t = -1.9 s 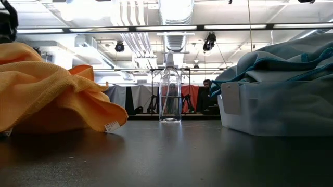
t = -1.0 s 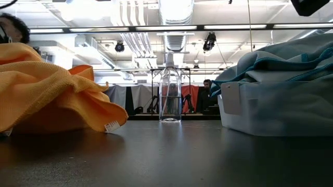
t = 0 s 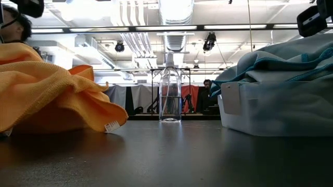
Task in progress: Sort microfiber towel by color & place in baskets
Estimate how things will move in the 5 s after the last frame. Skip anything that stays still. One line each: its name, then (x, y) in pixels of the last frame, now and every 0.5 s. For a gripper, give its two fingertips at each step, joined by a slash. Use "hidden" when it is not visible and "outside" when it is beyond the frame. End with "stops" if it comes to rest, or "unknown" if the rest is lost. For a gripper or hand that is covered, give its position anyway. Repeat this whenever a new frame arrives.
right gripper: outside outside outside outside (315, 75)/(330, 75) (313, 78)/(330, 78) (304, 86)/(322, 86) stops

